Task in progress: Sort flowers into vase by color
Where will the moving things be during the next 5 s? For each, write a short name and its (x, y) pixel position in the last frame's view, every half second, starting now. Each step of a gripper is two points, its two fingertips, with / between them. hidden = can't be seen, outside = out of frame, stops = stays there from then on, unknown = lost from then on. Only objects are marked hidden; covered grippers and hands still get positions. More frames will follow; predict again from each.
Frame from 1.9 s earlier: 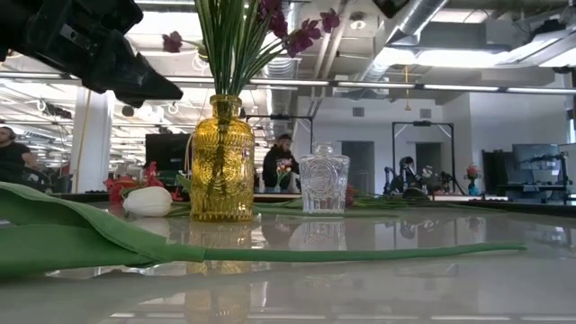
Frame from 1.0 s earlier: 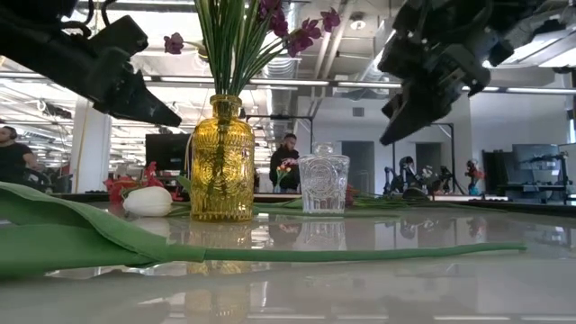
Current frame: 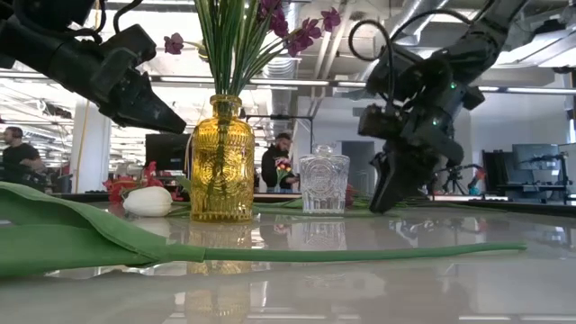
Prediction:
white tulip: (241, 205) (241, 205) (250, 203) (273, 199) (286, 196) (292, 202) (297, 210) stops
robot's left gripper: (184, 128)/(185, 126) (183, 129)/(184, 126) (181, 132)/(183, 129) (177, 139)/(178, 136) (177, 138)/(179, 136) (177, 138)/(179, 136) (194, 142)/(198, 141) (231, 174)/(231, 175) (247, 199)/(244, 203) (250, 192)/(246, 195) (246, 197)/(243, 198)
robot's right gripper: (378, 212)/(371, 211) (396, 230)/(386, 229) (403, 235)/(403, 235) (440, 210)/(440, 210) (438, 178)/(438, 178) (439, 177)/(437, 178) (435, 170)/(425, 176) (429, 165)/(418, 173) (448, 165)/(431, 174) (477, 204)/(458, 208) (477, 203)/(458, 208)

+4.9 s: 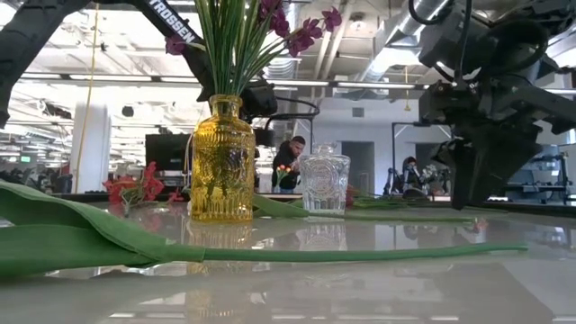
blue and white tulip: hidden hidden hidden hidden hidden hidden (229, 199) (229, 199) (223, 199) (214, 197) (214, 196)
dark pink flower with thin stem: (306, 201) (306, 201) (306, 201) (306, 201) (306, 201) (306, 201) (306, 201) (306, 201) (301, 199) (292, 156) (292, 95)
robot's left gripper: (248, 194)/(244, 196) (235, 207)/(232, 209) (231, 209)/(227, 210) (234, 202)/(232, 204) (229, 204)/(226, 206) (236, 203)/(234, 206) (248, 197)/(245, 199) (248, 197)/(245, 198) (236, 212)/(234, 213) (238, 177)/(238, 177) (252, 83)/(252, 83)
robot's right gripper: (475, 203)/(456, 208) (489, 203)/(469, 209) (488, 197)/(469, 206) (506, 197)/(482, 206) (499, 197)/(476, 206) (493, 193)/(470, 202) (493, 193)/(470, 202) (491, 193)/(469, 202) (482, 188)/(461, 198) (487, 182)/(467, 195) (466, 131)/(443, 151)

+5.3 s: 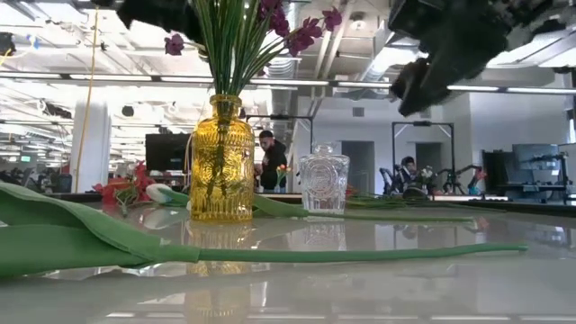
robot's left gripper: (241, 34)/(241, 34) outside outside outside outside outside outside outside outside (233, 13)/(233, 13) (229, 1)/(229, 1)
robot's right gripper: (426, 92)/(405, 112) (420, 13)/(393, 39) outside outside outside/(438, 15) outside/(435, 29) (421, 17)/(392, 41) (391, 29)/(370, 50) (399, 32)/(377, 53) stops

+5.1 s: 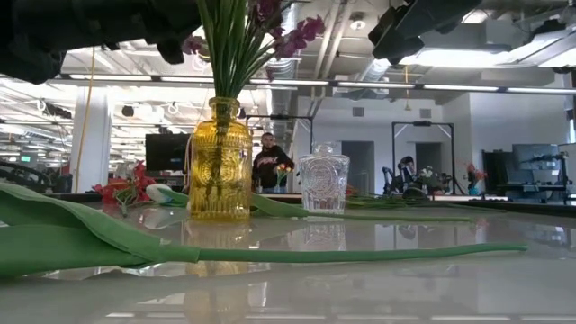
dark pink flower with thin stem: (214, 18) (215, 19) (217, 30) (219, 50) hidden hidden hidden hidden hidden hidden hidden
robot's left gripper: outside outside (229, 14)/(229, 14) (231, 26)/(231, 26) outside outside outside outside outside outside outside
robot's right gripper: (401, 34)/(378, 55) (401, 35)/(378, 56) (400, 34)/(378, 55) (398, 33)/(376, 54) (389, 16)/(367, 40) outside outside outside outside outside outside

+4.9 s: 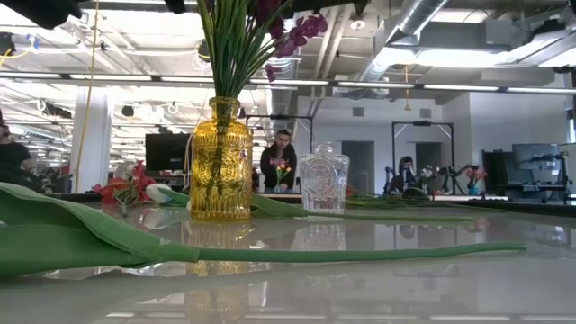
yellow glass vase: (221, 165) (221, 165) (221, 165) (221, 165) (221, 165) (223, 165) (228, 165) stops
purple flower bunch with grassy leaves: (240, 60) (240, 60) (240, 60) (240, 60) (240, 60) (241, 60) (246, 60) stops
dark pink flower with thin stem: hidden hidden hidden hidden hidden (188, 26) (192, 31) (196, 35) (205, 37) (223, 36) (229, 47)
robot's left gripper: outside outside outside outside outside outside outside outside outside (228, 8)/(228, 8) (240, 39)/(240, 39)

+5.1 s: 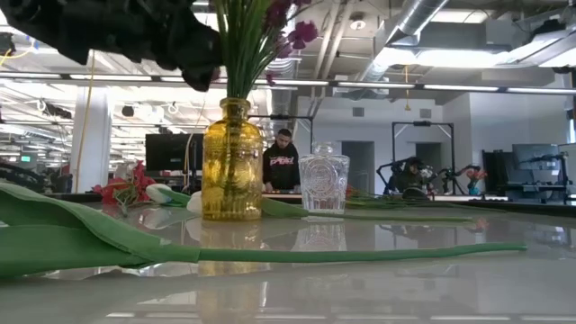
yellow glass vase: (232, 165) (246, 164) (235, 163) (226, 163) stops
purple flower bunch with grassy leaves: (248, 59) (257, 57) (246, 57) (237, 57) stops
dark pink flower with thin stem: (230, 50) (248, 59) (223, 50) (229, 54) stops
tulip with thick stem and broad green leaves: (140, 245) (140, 245) (140, 245) (140, 245) (140, 245) (140, 245) (140, 245) (149, 245) (254, 154) (397, 18) (403, 18)
robot's left gripper: (245, 50)/(245, 50) (256, 76)/(256, 76) (240, 69)/(234, 63) (220, 24)/(210, 15) (181, 75)/(171, 69) (151, 120)/(139, 112) (165, 106)/(157, 99) (151, 131)/(139, 126) (168, 118)/(158, 117) (180, 120)/(171, 122) (199, 112)/(190, 112)
robot's right gripper: outside outside outside outside/(375, 31) outside/(279, 19) (315, 7)/(295, 43) (259, 126)/(254, 139) outside/(278, 311) (297, 76)/(297, 77) outside outside

